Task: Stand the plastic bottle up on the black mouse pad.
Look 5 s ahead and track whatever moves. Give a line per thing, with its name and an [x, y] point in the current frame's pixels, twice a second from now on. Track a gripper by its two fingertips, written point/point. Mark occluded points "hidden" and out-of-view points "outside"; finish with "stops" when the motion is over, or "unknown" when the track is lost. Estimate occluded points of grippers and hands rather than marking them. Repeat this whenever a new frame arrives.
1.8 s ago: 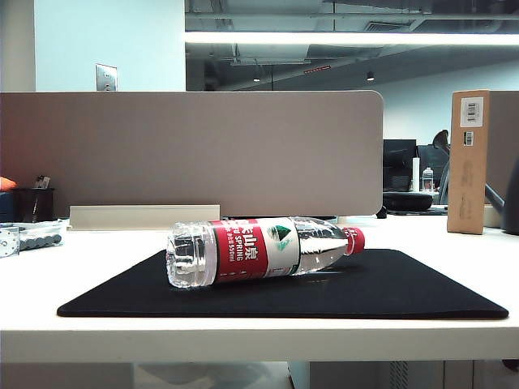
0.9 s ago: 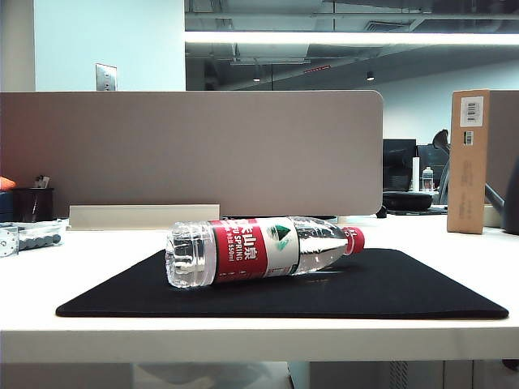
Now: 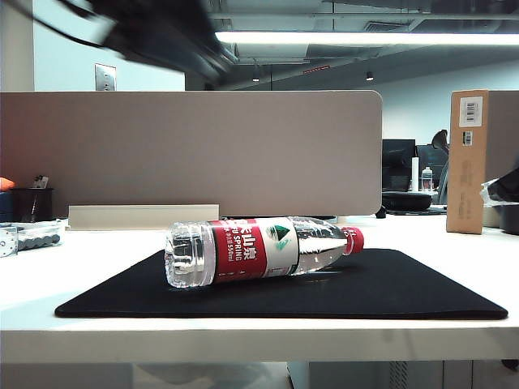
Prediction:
clear plastic water bottle with red cap and label: [261, 250] [261, 250] [261, 250] [262, 243] [284, 170] [306, 132] [315, 156] [320, 177] stops
robot's left gripper: [210, 79]/[229, 69] [254, 196]/[291, 212] [269, 231]/[294, 255] [273, 262]/[284, 275] [299, 168]/[320, 172] [319, 152]/[345, 148] [312, 133]/[340, 127] [317, 157]/[345, 153] [318, 168]/[345, 167] [319, 170]/[349, 169] [306, 157]/[366, 153]
robot's right gripper: [494, 191]/[494, 191] [495, 176]/[495, 176] [496, 167]/[496, 167] [496, 167]/[496, 167] [497, 157]/[497, 157] [498, 149]/[498, 149] stops

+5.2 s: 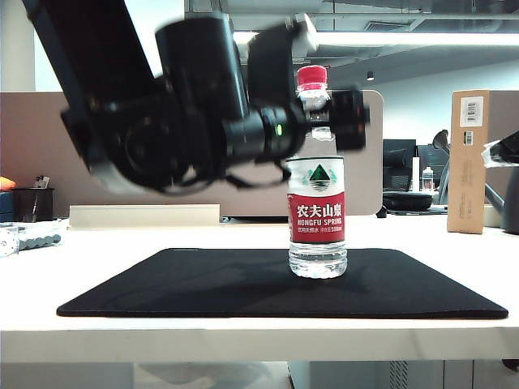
robot's left gripper: [302, 125]/[361, 116] outside outside outside outside outside outside outside outside outside outside
robot's right gripper: [498, 152]/[498, 152] [500, 135]/[500, 135] outside outside outside outside outside outside outside stops

